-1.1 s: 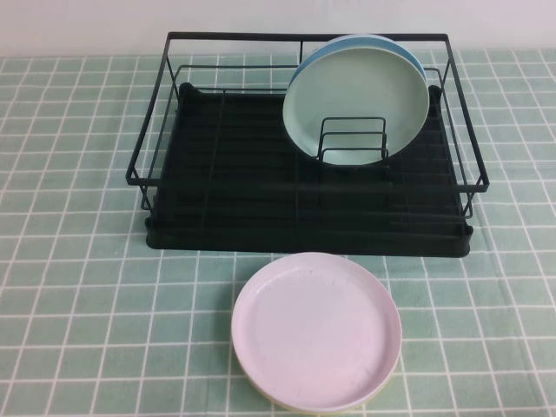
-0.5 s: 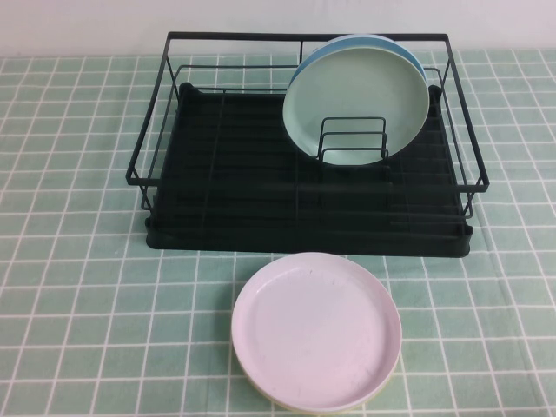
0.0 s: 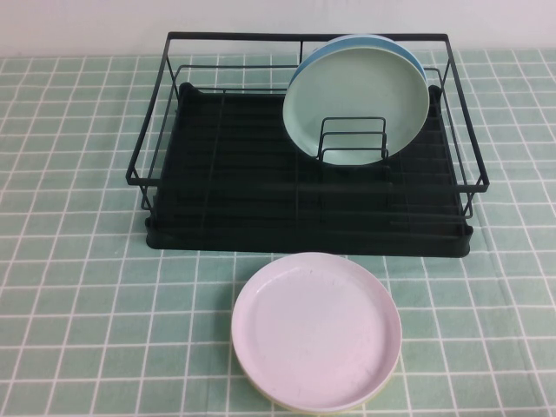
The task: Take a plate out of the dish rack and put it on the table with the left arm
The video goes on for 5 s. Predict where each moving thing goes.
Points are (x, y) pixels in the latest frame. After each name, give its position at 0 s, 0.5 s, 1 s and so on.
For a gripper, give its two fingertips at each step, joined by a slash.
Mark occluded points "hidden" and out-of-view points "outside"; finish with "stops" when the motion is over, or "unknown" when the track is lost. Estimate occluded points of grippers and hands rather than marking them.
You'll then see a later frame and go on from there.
pale green plate: (356, 106) (356, 106) (356, 106) (356, 106) (356, 106) (356, 106) (356, 106) (362, 102) (357, 80) (348, 80) (335, 186)
robot's left gripper: outside outside (30, 274)/(30, 274) (147, 72)/(147, 72) (277, 32)/(290, 50) (328, 35)/(349, 65) (326, 52)/(347, 81) (330, 59)/(339, 70) (327, 15)/(329, 18) (272, 35)/(275, 38) (242, 223)/(245, 224)

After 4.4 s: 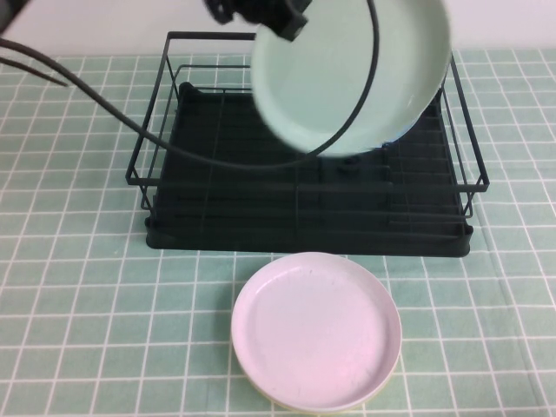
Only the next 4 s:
pale green plate: (351, 58) (338, 165) (325, 272) (318, 319) (315, 328) stops
robot's left gripper: (297, 3)/(300, 6) (244, 173)/(247, 174) (257, 276)/(260, 277) (265, 273)/(269, 275) (244, 261)/(268, 276) (145, 175)/(147, 176) (54, 270)/(55, 271) (41, 373)/(41, 373) (33, 383)/(34, 383)

